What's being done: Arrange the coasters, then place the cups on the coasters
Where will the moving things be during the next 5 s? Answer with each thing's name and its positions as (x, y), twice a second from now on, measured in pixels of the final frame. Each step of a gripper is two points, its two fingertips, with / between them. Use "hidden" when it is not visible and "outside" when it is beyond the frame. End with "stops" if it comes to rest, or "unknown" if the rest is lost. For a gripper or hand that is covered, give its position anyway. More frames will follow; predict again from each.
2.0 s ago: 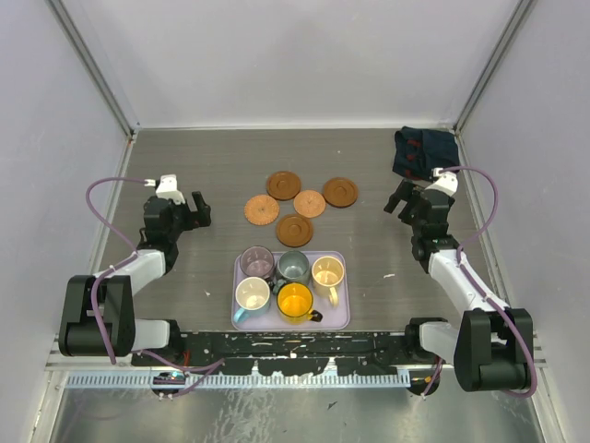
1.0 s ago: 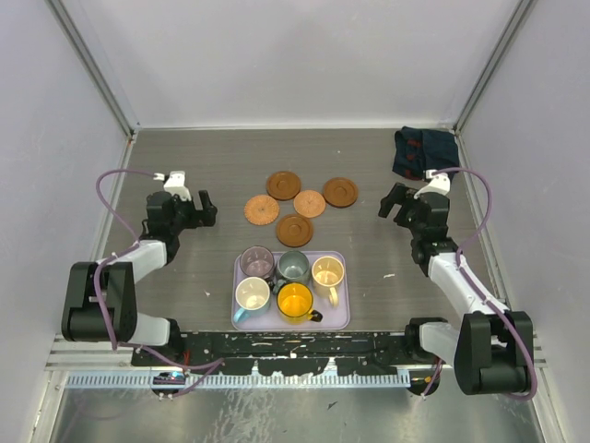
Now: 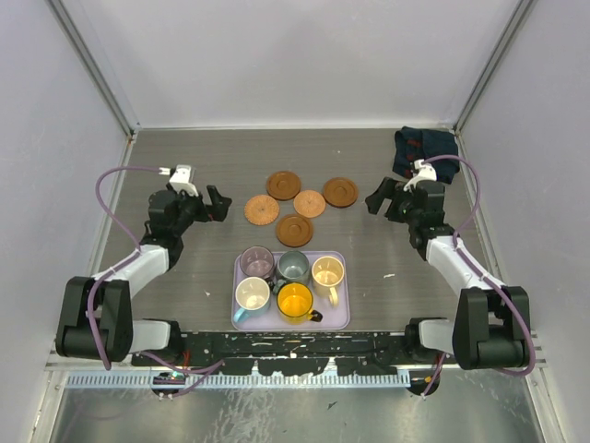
robot's left gripper: (203, 196)/(230, 199) (217, 198)/(243, 203) (225, 195)/(247, 199) (247, 197)/(249, 197) (255, 200)/(255, 200) (265, 202)/(265, 203) (281, 197)/(283, 198) (283, 179)/(285, 180) (273, 184)/(275, 185) (268, 181)/(269, 181) (276, 180)/(278, 180)
robot's right gripper: (367, 199)/(394, 205) (365, 189)/(391, 195) (350, 190)/(351, 190) (319, 196)/(320, 196) (314, 199)/(314, 199) (306, 203)/(307, 203) (308, 206)/(309, 206) (310, 207)/(310, 207) (311, 207)/(311, 207) (313, 206)/(314, 206) (337, 189)/(337, 189)

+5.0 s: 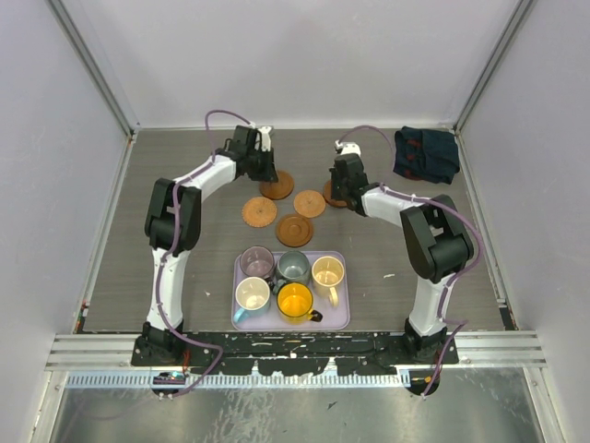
dark brown wooden coaster: (277, 185) (277, 185) (276, 185) (275, 185) (260, 184) (229, 183) (225, 182) (221, 179) (221, 176) (223, 174) hidden
dark brown wooden coaster: (340, 192) (340, 192) (340, 192) (340, 192) (339, 191) (353, 178) (363, 176) (367, 177) (369, 179) (369, 179) hidden
robot's left gripper: (276, 180)/(278, 180) (278, 176)/(280, 176) (275, 187)/(277, 187) (272, 187)/(273, 187) (259, 185)/(260, 185) (226, 182)/(227, 182) (221, 181)/(222, 180) (217, 176)/(218, 176) (224, 171)/(226, 170) (223, 161)/(225, 161) (254, 202)/(256, 202)
robot's right gripper: (335, 189)/(336, 189) (349, 189)/(350, 189) (348, 190)/(349, 190) (344, 192)/(345, 192) (337, 188)/(337, 188) (357, 176)/(358, 176) (367, 174)/(368, 174) (369, 178)/(370, 178) (370, 182)/(370, 182) (370, 163)/(371, 163) (319, 188)/(320, 188)

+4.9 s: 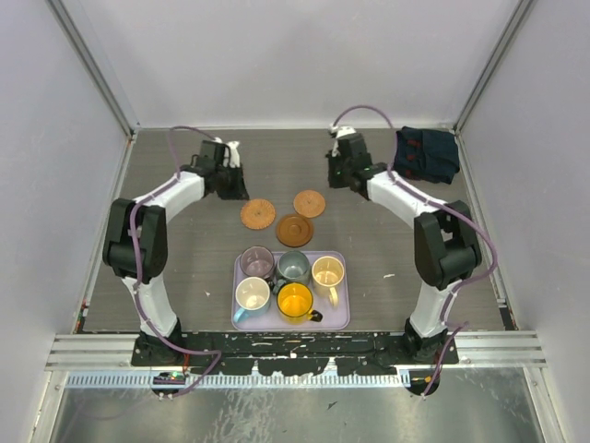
light woven coaster: (257, 214) (257, 214) (259, 210) (265, 199) (269, 188) (265, 184) (266, 179) stops
light woven coaster: (309, 203) (309, 203) (310, 202) (316, 193) (330, 182) stops
robot's left gripper: (246, 197)/(247, 197) (252, 207)/(254, 207) (256, 210)/(258, 210) (262, 198)/(264, 198) (266, 187)/(267, 187) (261, 183)/(263, 183) (263, 178)/(265, 178) (263, 177)/(264, 177) (262, 176)/(264, 176) (263, 166)/(265, 166) (250, 190)/(252, 190)
robot's right gripper: (330, 179)/(331, 179) (315, 199)/(315, 199) (310, 209)/(310, 208) (318, 197)/(318, 197) (329, 184)/(329, 184) (328, 184)/(329, 184) (328, 184)/(329, 184) (327, 183)/(329, 183) (326, 183)/(331, 183) (316, 183)/(320, 182) (297, 222)/(300, 221)

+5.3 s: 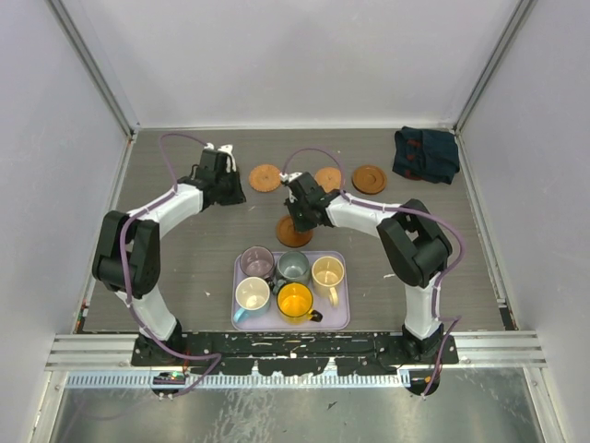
dark brown wooden coaster: (294, 230) (297, 215) (302, 196) (299, 187) (298, 182) (298, 179) stops
robot's left gripper: (242, 199)/(245, 199) (240, 210)/(242, 209) (238, 208)/(242, 207) (236, 207)/(241, 207) (230, 206)/(235, 205) (221, 204)/(228, 203) (220, 204)/(227, 202) (218, 204)/(225, 202) (218, 200)/(225, 198) (238, 170)/(239, 170) (261, 163)/(261, 163)
robot's right gripper: (296, 229)/(298, 228) (294, 210)/(296, 209) (301, 191)/(303, 191) (296, 184)/(298, 183) (297, 177)/(299, 176) (296, 174)/(298, 173) (295, 174)/(298, 174) (295, 174)/(298, 173) (297, 173)/(300, 172) (314, 162)/(316, 162) (345, 178)/(346, 178)

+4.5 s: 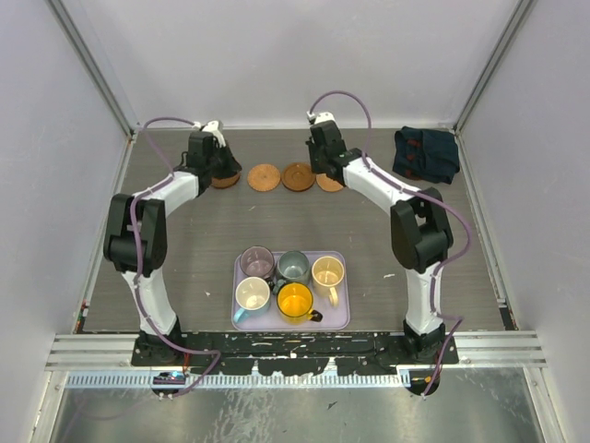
robot's left gripper: (241, 167)/(241, 167) (261, 163)/(262, 163) (263, 177)/(264, 177) (264, 179)/(264, 179) (262, 179)/(263, 179) (268, 173)/(271, 173) (252, 171)/(255, 171) (230, 187)/(234, 186) stops
robot's right gripper: (317, 164)/(319, 163) (345, 178)/(346, 178) (346, 178)/(348, 177) (347, 181)/(349, 181) (347, 182)/(349, 181) (351, 181)/(352, 181) (338, 175)/(340, 175) (332, 180)/(333, 180) (332, 181)/(333, 181) (335, 180)/(337, 180) (334, 178)/(338, 178)

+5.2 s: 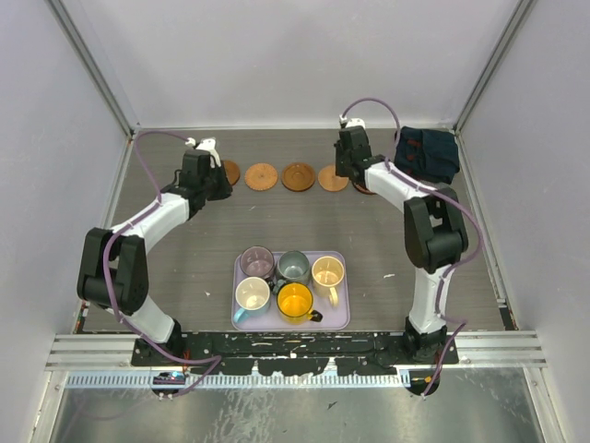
robot's left gripper: (227, 188)/(231, 188) (220, 187)/(227, 186) (214, 199)/(225, 198) (215, 212)/(227, 212) (214, 220)/(226, 220) (213, 221)/(225, 221) (212, 222)/(224, 221) (213, 224)/(224, 223) (213, 224)/(224, 223) (213, 224)/(224, 223) (210, 220)/(222, 219)
robot's right gripper: (340, 168)/(345, 168) (374, 157)/(394, 164) (389, 184)/(405, 189) (386, 202)/(413, 212) (386, 209)/(400, 213) (384, 206)/(384, 206) (377, 197)/(378, 197) (372, 199)/(372, 199) (371, 194)/(371, 194) (371, 197)/(371, 197) (377, 188)/(380, 188)

